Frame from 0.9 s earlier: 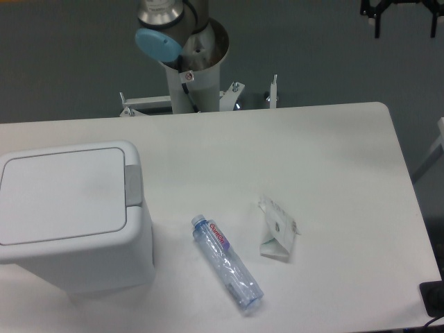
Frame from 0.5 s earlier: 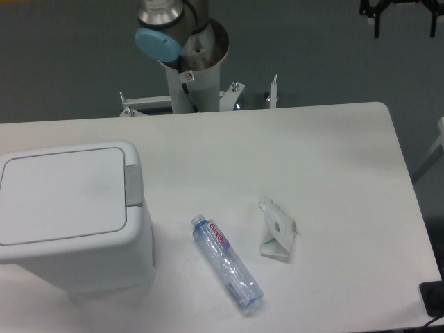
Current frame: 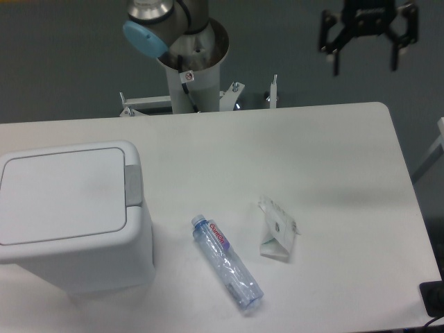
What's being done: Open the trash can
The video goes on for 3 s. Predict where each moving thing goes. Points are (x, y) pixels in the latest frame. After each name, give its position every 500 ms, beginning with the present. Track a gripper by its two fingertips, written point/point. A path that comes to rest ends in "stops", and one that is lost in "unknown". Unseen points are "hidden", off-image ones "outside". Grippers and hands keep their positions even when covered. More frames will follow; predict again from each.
white trash can lid: (63, 196) (63, 196) (63, 196) (60, 192) (56, 187) (16, 190) (6, 191)
gripper: (404, 60)/(350, 66) (296, 126)/(247, 129) (236, 175)/(186, 174) (201, 192)/(150, 189) (189, 196)/(139, 191) (189, 195)/(138, 190) (266, 175)/(209, 175)

